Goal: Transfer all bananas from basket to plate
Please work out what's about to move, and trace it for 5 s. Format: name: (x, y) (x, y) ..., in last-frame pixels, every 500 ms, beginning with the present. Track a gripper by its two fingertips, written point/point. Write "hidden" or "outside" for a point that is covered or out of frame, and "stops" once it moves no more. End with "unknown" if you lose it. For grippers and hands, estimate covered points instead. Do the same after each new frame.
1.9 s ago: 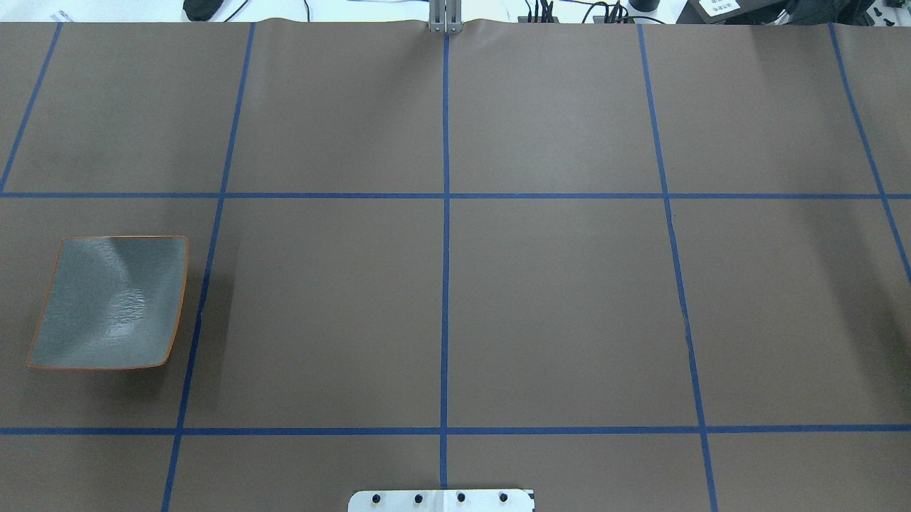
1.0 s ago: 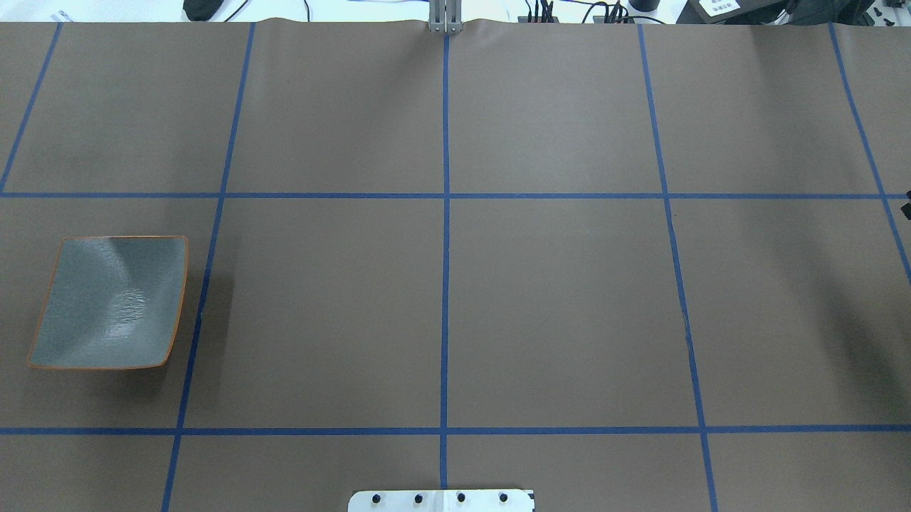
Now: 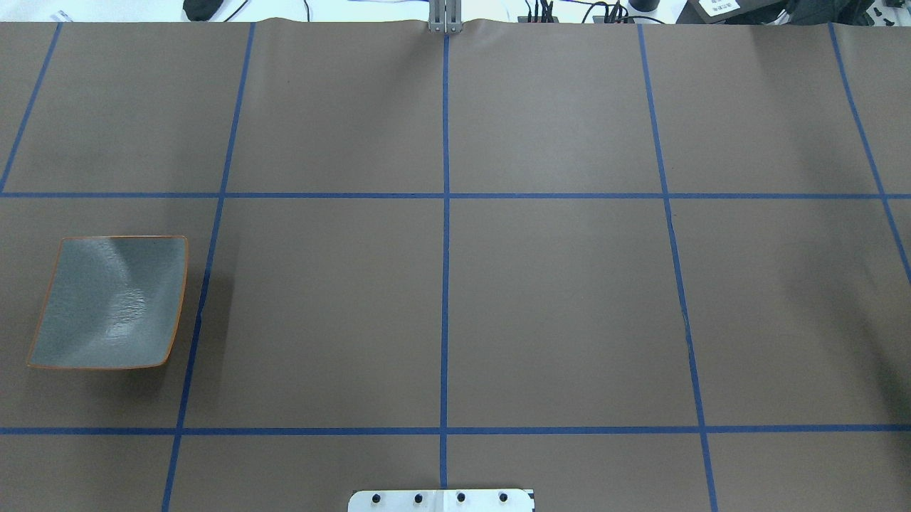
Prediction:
robot's right gripper: outside outside outside outside outside outside outside outside outside outside (857, 178)/(886, 164)

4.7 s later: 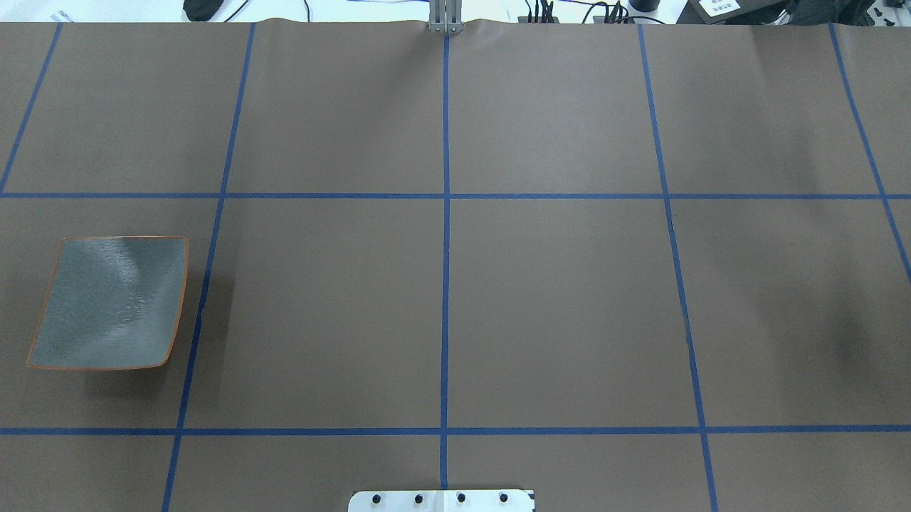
yellow banana: hidden (804, 117) (705, 142) (596, 169) (511, 195) (461, 216) (442, 220) stops
robot's left gripper: outside outside outside (31, 84)/(72, 88) (160, 108)/(198, 108) (243, 108)/(283, 102) (298, 125)/(339, 125) (309, 115)/(350, 88) (326, 135)/(364, 96) (359, 158)/(394, 116) (388, 181)/(424, 140)
robot's right gripper: outside (811, 167)/(838, 152) (654, 168)/(681, 155) (561, 202)/(587, 188) (509, 232)/(534, 214) (455, 248)/(481, 230) (434, 250)/(460, 232) stops

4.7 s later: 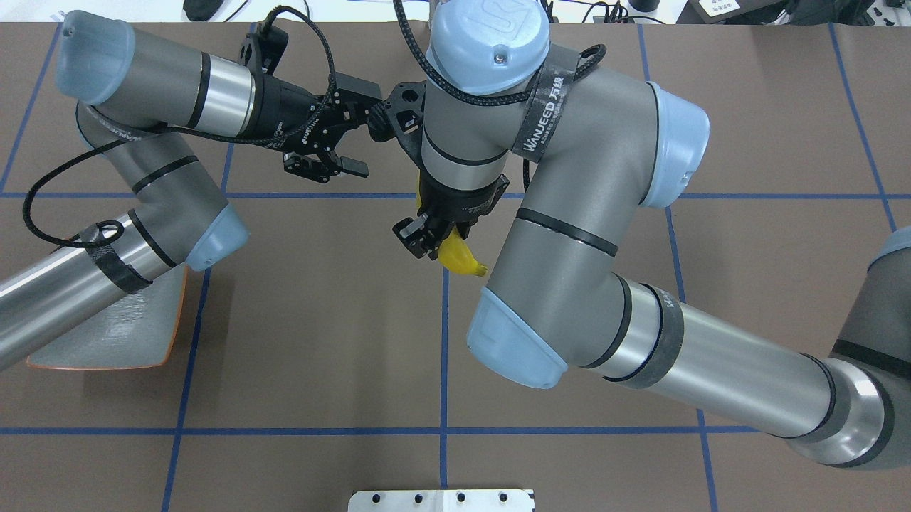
robot's left gripper: (369, 168)/(404, 126) (400, 187)/(436, 146) (420, 192)/(455, 150) (422, 192)/(456, 147) (436, 179)/(468, 131) (437, 178)/(467, 131) (438, 180)/(466, 137) (436, 188)/(460, 153) (436, 190)/(459, 157) (442, 193)/(465, 160) (444, 195)/(464, 166)

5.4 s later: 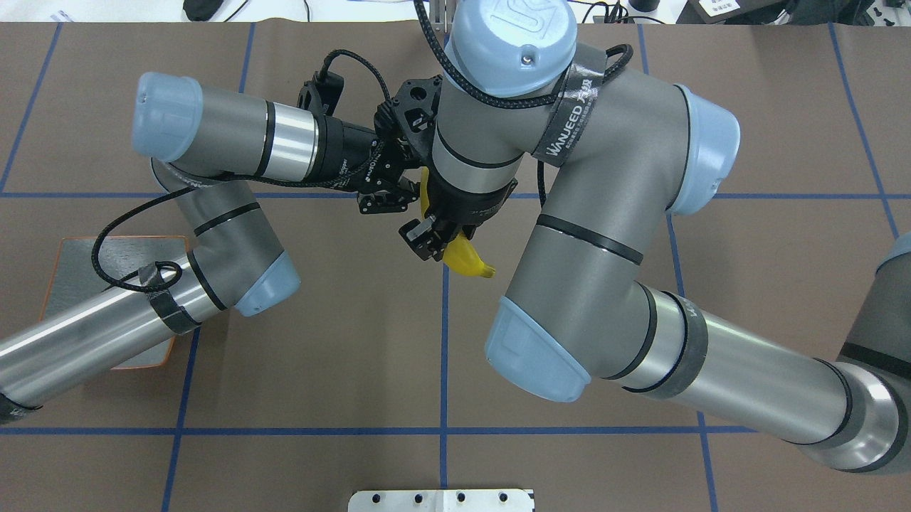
yellow banana: (446, 222) (453, 215) (436, 208) (361, 202) (241, 198) (149, 198) (114, 202) (81, 201) (57, 163) (33, 139) (16, 151)
robot's left gripper: (446, 193)/(464, 168) (447, 193)/(463, 169) (440, 192)/(455, 170) (370, 170)/(384, 148) (244, 174)/(258, 153) (134, 182)/(147, 159) (89, 206)/(102, 183) (88, 186)/(100, 161) (60, 147)/(70, 127) (30, 109)/(45, 98) (6, 127)/(32, 121)
robot's right gripper: (436, 253)/(464, 234) (428, 261)/(483, 224) (441, 246)/(498, 211) (491, 201)/(552, 171) (543, 166)/(608, 143) (555, 162)/(620, 140) (556, 162)/(621, 140) (558, 161)/(622, 139) stops

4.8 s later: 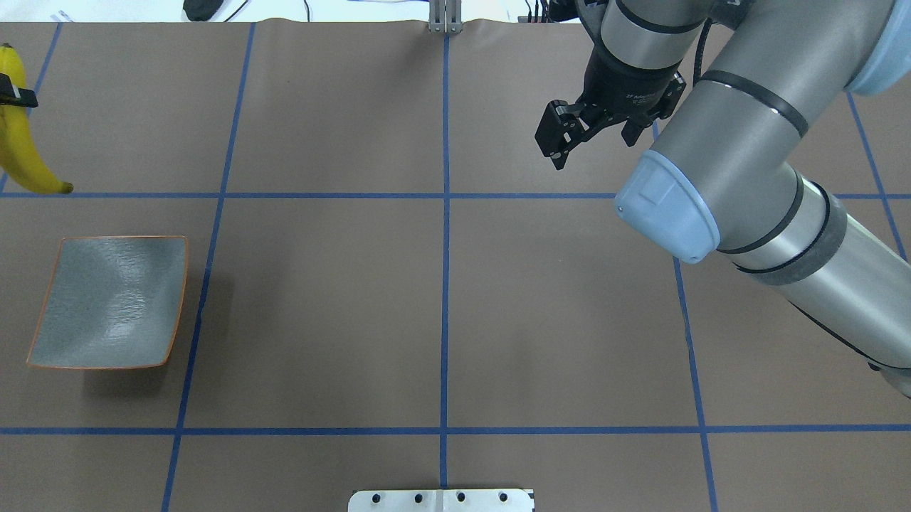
yellow banana: (18, 131) (15, 182) (22, 230) (50, 250) hidden (83, 309) (87, 292) (91, 283) hidden (94, 303) hidden
robot's left gripper: (13, 109)/(35, 101) (7, 167)/(37, 160) (10, 213)/(46, 209) (48, 235)/(84, 236) (63, 272)/(96, 277) (76, 270)/(107, 277) (79, 246)/(109, 255) (83, 228)/(113, 238) (72, 220)/(119, 236) (67, 196)/(133, 218) (46, 129)/(123, 153)
robot's right gripper: (559, 163)/(624, 141) (566, 167)/(630, 145) (569, 168)/(633, 146) (577, 170)/(641, 149) (612, 158)/(677, 144) (634, 150)/(700, 140) (638, 151)/(703, 142) (638, 151)/(703, 142) (640, 153)/(704, 143) (645, 149)/(710, 140) (719, 127)/(783, 115)

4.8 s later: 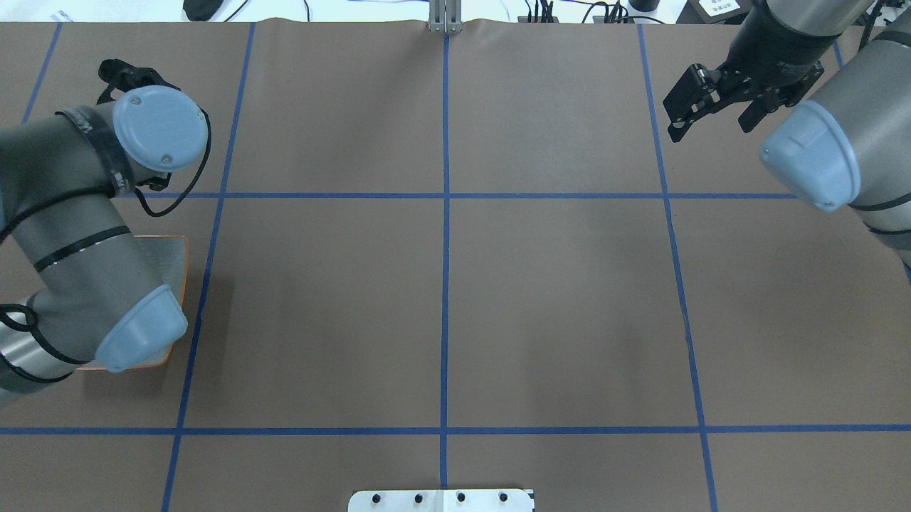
robot's left gripper: (52, 154)/(125, 179) (29, 95)/(110, 116) (28, 87)/(109, 105) (37, 108)/(113, 123) (25, 121)/(99, 133) (29, 124)/(102, 136) (33, 124)/(106, 136) stops
robot's right gripper: (676, 137)/(741, 127) (812, 113)/(874, 96) outside outside outside outside outside outside outside outside outside

